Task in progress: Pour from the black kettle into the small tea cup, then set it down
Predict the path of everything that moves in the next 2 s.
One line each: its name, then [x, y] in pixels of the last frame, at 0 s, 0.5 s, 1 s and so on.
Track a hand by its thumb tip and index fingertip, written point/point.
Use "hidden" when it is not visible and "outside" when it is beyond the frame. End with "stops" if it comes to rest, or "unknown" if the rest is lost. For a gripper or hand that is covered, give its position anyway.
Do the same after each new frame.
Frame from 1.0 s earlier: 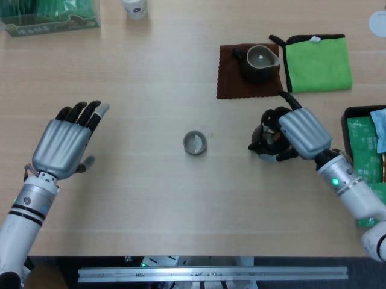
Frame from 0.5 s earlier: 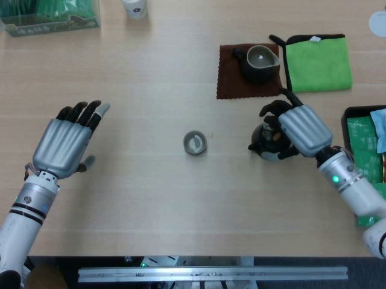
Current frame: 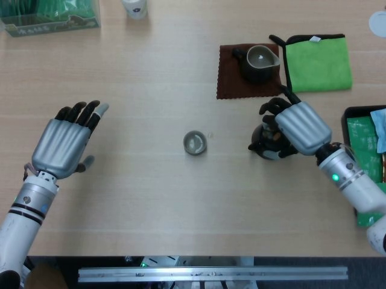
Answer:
left robot hand: [92, 158]/[107, 105] [89, 155]/[103, 102] [84, 151]/[96, 97] [54, 142]/[52, 87] [31, 159]/[24, 103]
right robot hand: [265, 153]/[264, 125] [277, 149]/[264, 106] [296, 143]/[277, 86] outside outside

